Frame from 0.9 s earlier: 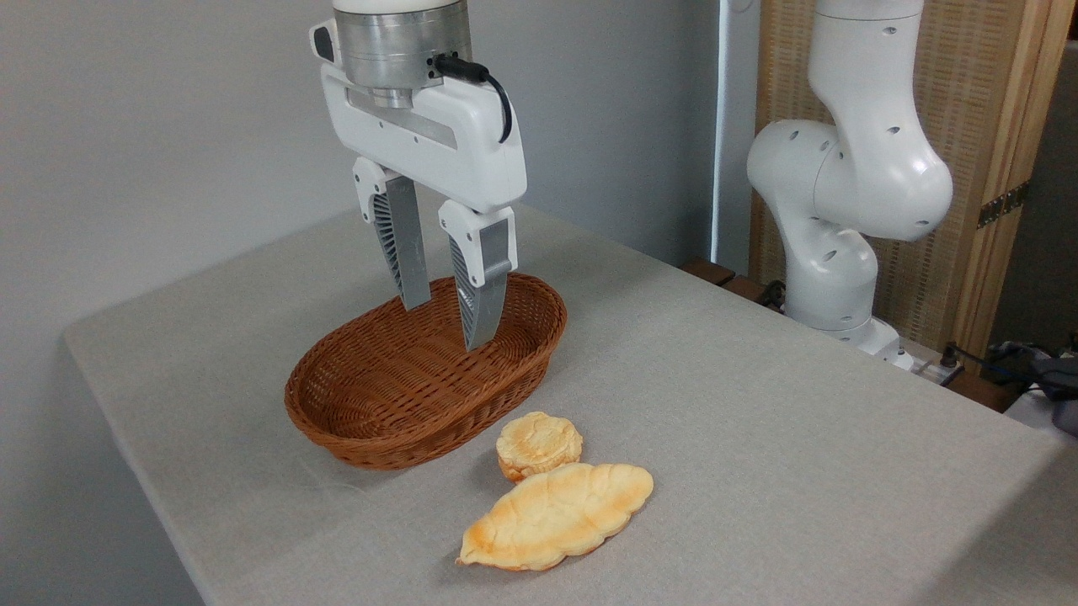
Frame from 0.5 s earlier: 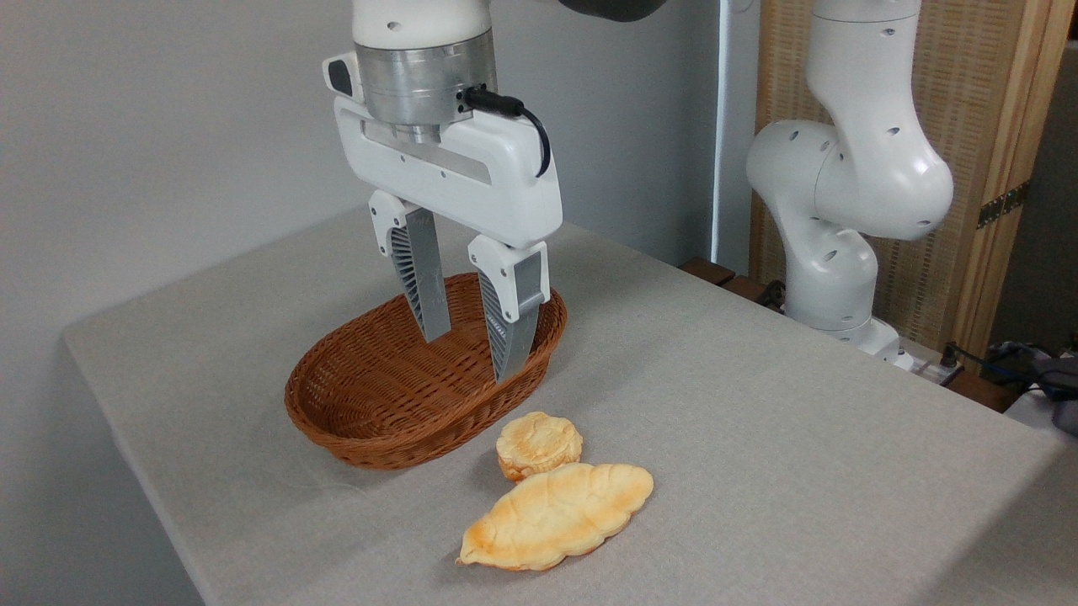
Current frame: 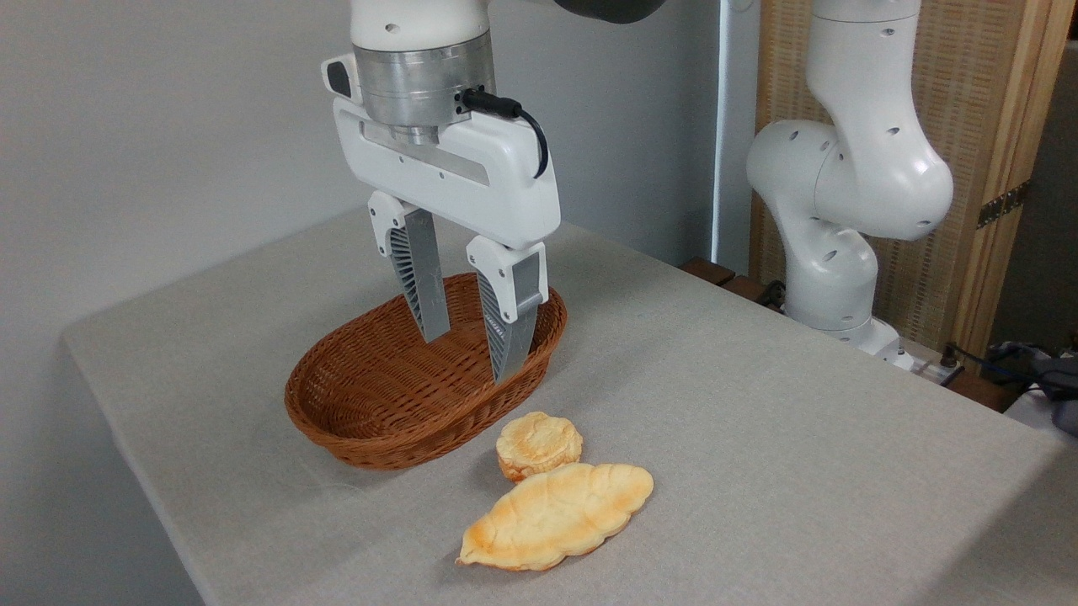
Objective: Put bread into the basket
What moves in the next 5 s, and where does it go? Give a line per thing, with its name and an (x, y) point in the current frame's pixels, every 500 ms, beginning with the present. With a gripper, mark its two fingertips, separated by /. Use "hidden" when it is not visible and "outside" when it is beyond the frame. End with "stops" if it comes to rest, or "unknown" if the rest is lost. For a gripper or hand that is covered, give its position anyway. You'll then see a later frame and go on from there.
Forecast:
robot gripper: (435, 338)/(505, 379) (440, 343)/(500, 391) (461, 378)/(511, 431) (481, 409)/(524, 465) (500, 435)/(540, 490) (517, 459)/(554, 513) (527, 473)/(564, 525) (537, 487)/(574, 538) (543, 497)/(580, 547) (548, 504)/(584, 552) (553, 509)/(579, 544)

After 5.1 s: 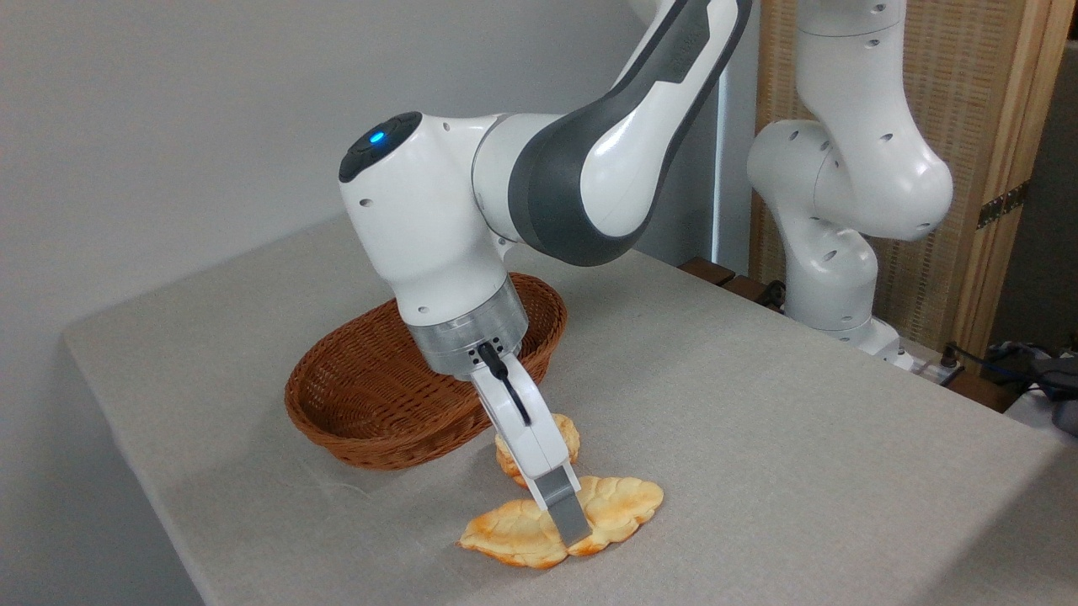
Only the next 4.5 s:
long oval bread loaf: (561, 520) (564, 524) (549, 513) (507, 461) (449, 374) (420, 332) (412, 319) (423, 378) (426, 396) (426, 396)
robot gripper: (554, 510)/(578, 542) (558, 513)/(579, 542) (542, 495)/(564, 524) (505, 438)/(526, 466) (446, 351)/(470, 379) (411, 311)/(441, 338) (403, 303)/(437, 327) (395, 299)/(443, 329) (414, 325)/(472, 362) (447, 343)/(508, 386)

